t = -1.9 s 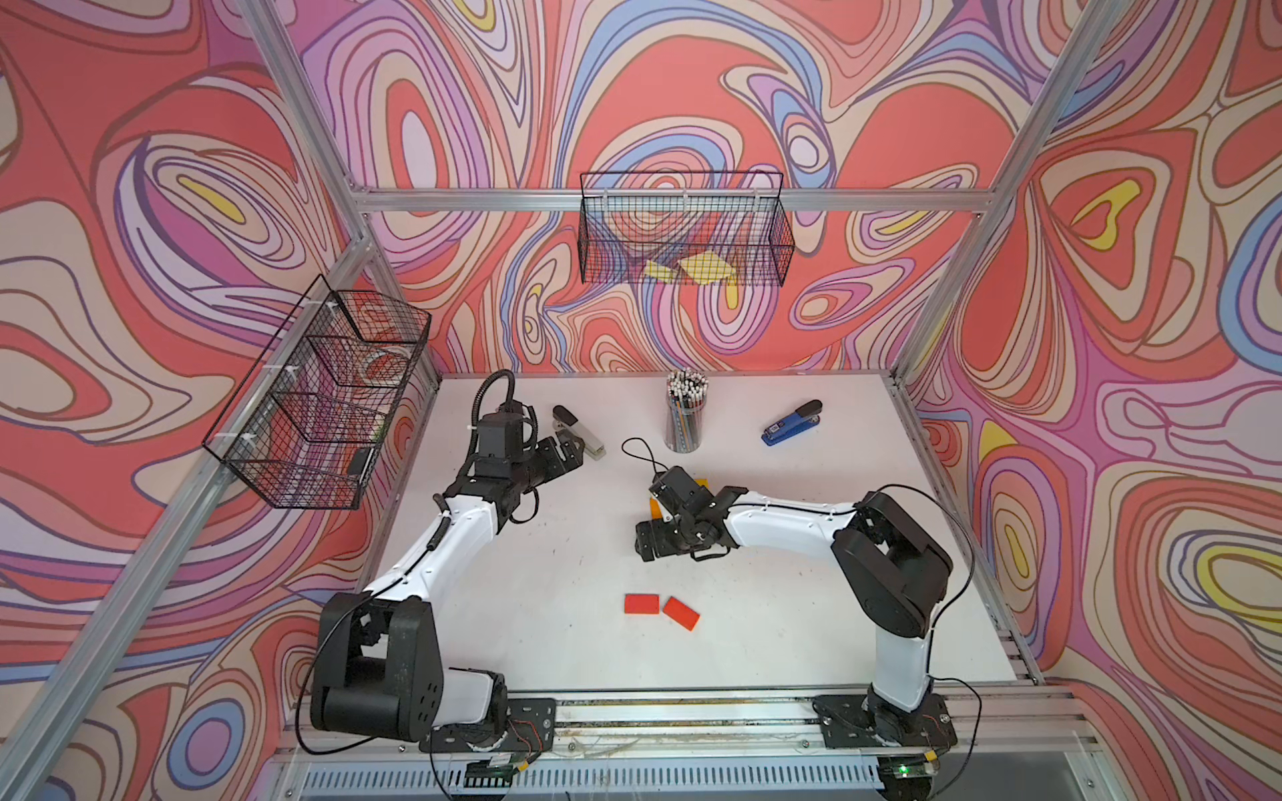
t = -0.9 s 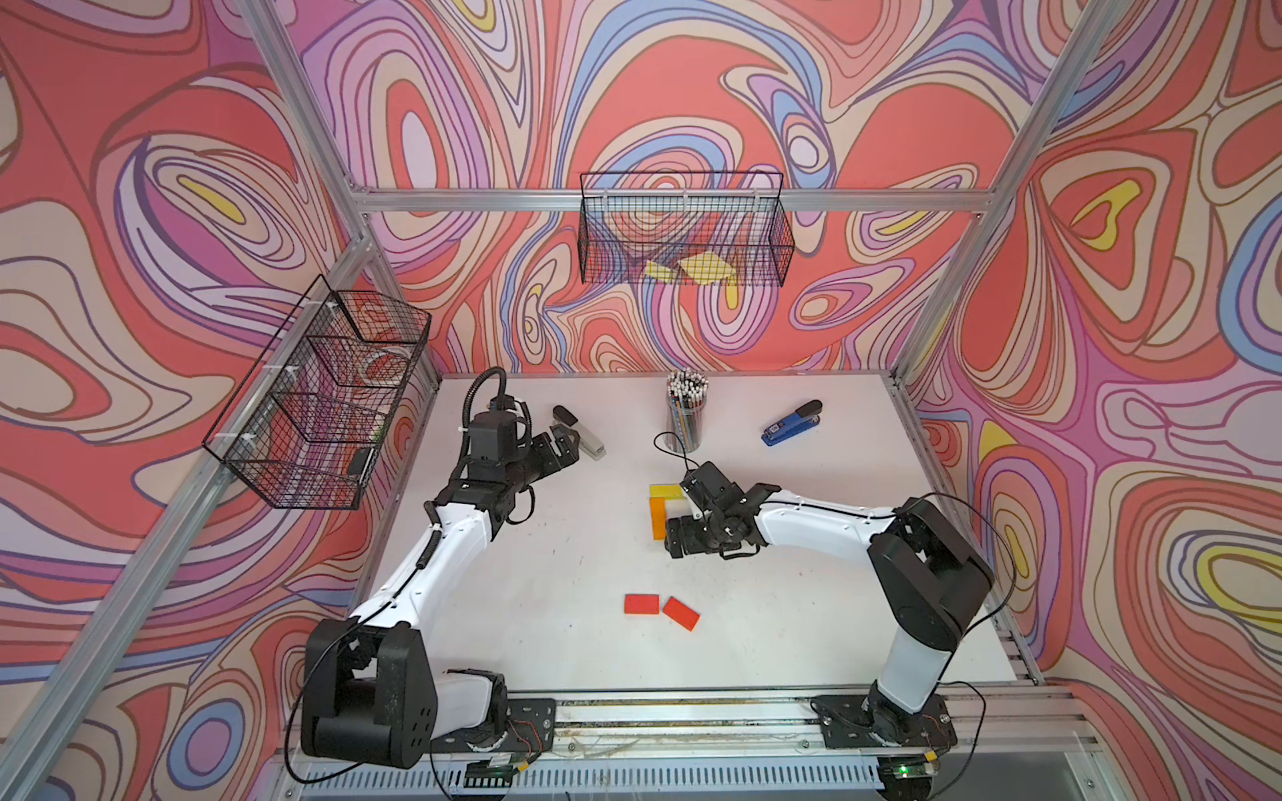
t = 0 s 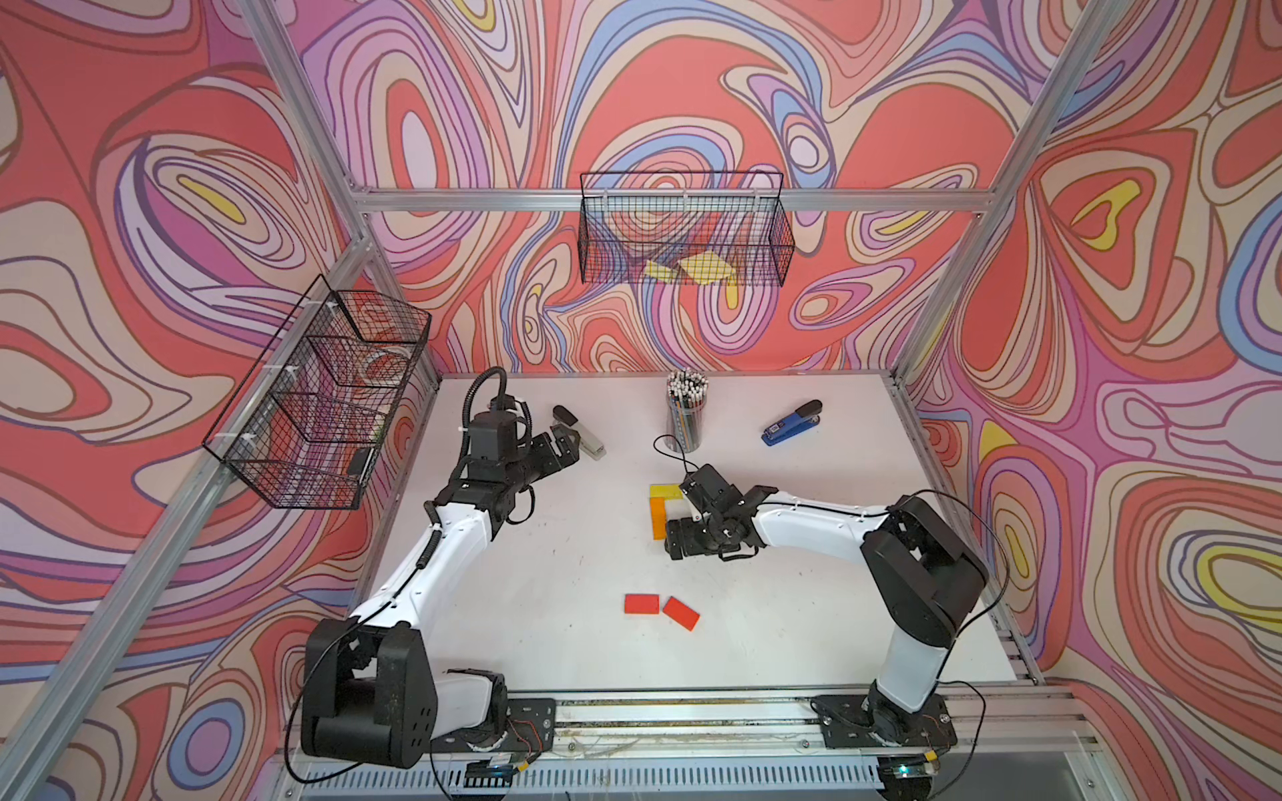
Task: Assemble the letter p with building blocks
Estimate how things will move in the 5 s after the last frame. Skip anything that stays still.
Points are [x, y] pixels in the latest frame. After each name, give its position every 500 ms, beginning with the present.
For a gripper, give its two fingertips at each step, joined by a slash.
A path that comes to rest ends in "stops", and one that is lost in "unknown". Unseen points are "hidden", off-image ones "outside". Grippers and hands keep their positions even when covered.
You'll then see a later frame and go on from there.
red block: [681, 613] [681, 613] [681, 613] hidden hidden hidden [668, 569] [665, 563] [663, 559] [663, 555] hidden
robot's right gripper: [667, 547]/[706, 543] [663, 553]/[702, 545] [658, 613]/[694, 588] [669, 621]/[701, 598] [679, 610]/[692, 601] [651, 567]/[666, 564] [662, 567]/[678, 566] [658, 562]/[674, 561] [656, 557]/[672, 557] [645, 552]/[673, 550] [645, 591]/[676, 569]

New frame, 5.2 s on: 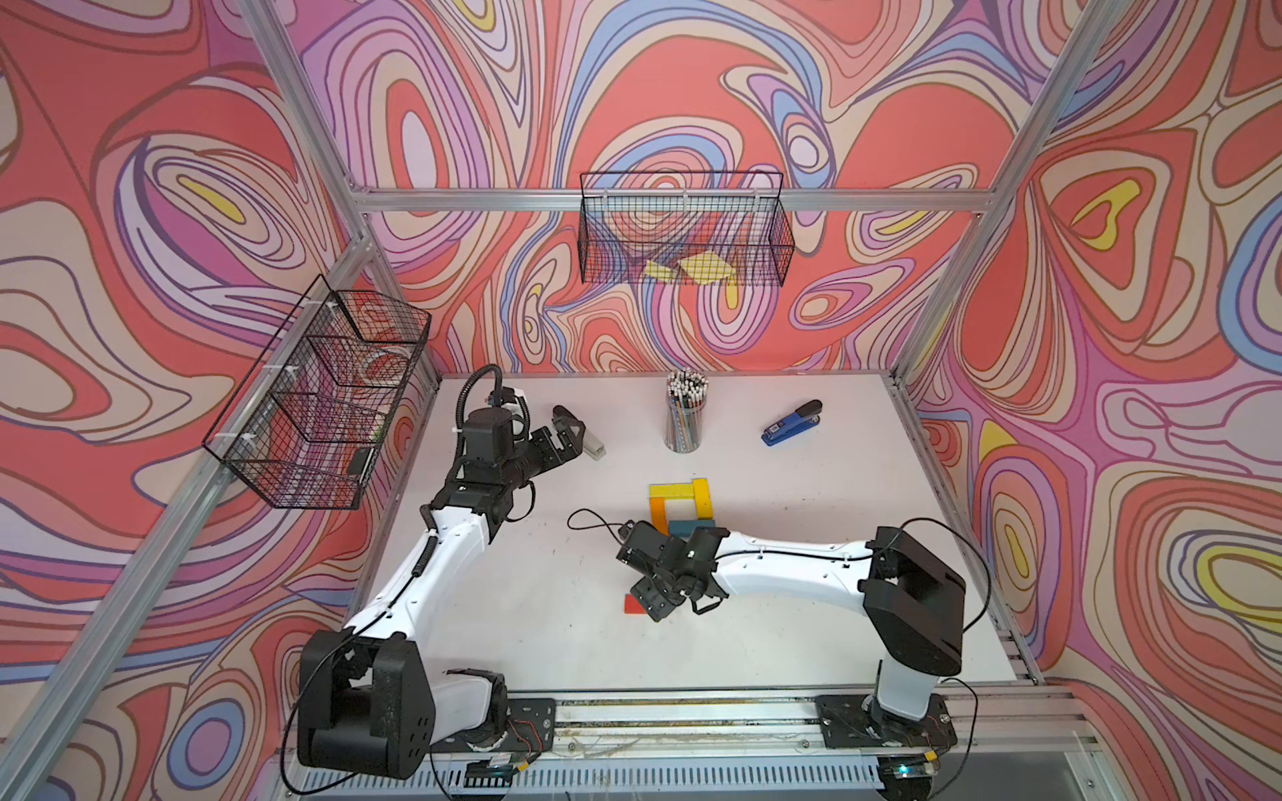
red block: [641, 603] hidden hidden hidden hidden hidden [667, 588] stops
robot's right gripper: [646, 600]/[674, 572] [629, 616]/[653, 585] [637, 613]/[647, 600] [653, 612]/[668, 606] [653, 608]/[670, 605] [659, 594]/[676, 593] [661, 586]/[678, 585] [656, 585]/[679, 583] [641, 548]/[693, 539] [782, 457]/[831, 465] [824, 471]/[870, 483]

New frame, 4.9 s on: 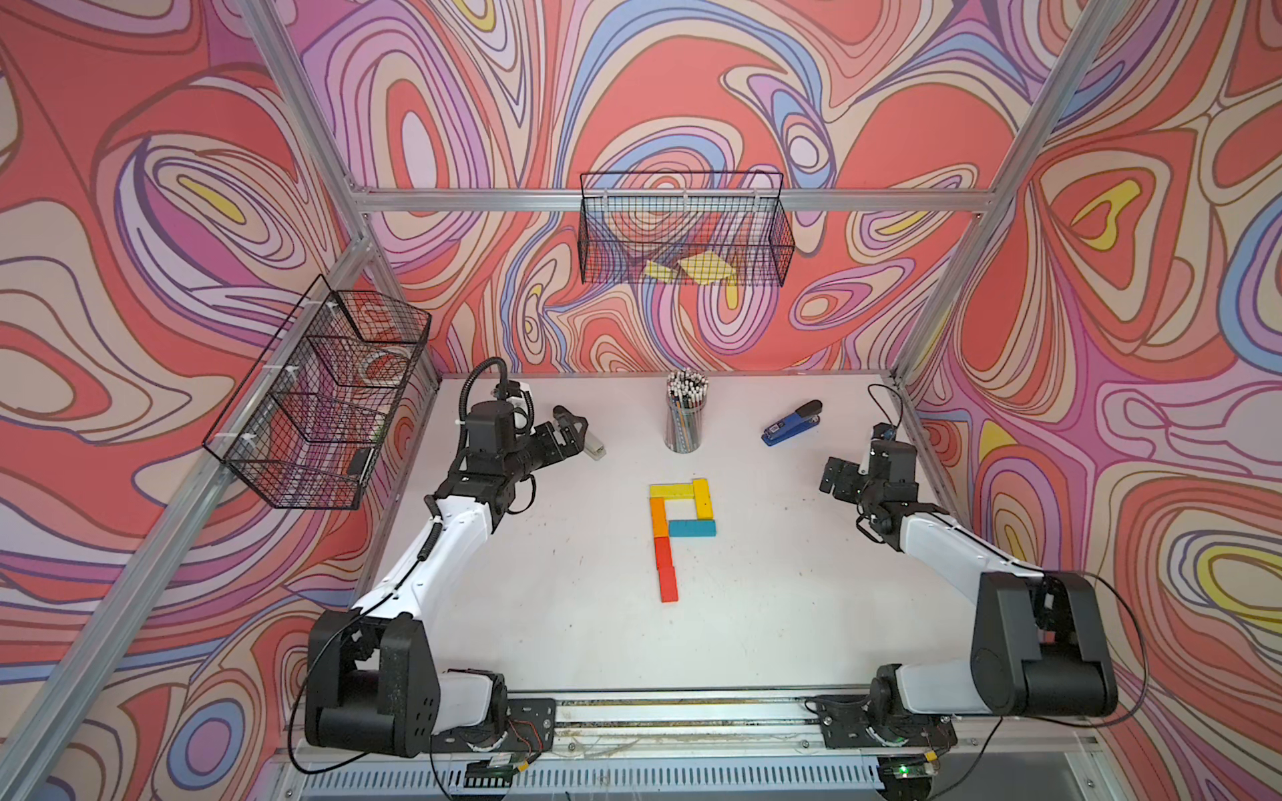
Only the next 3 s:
robot's left gripper: [547, 437]/[586, 423] [527, 442]/[570, 427] [485, 479]/[536, 469] [485, 491]/[534, 488] stops

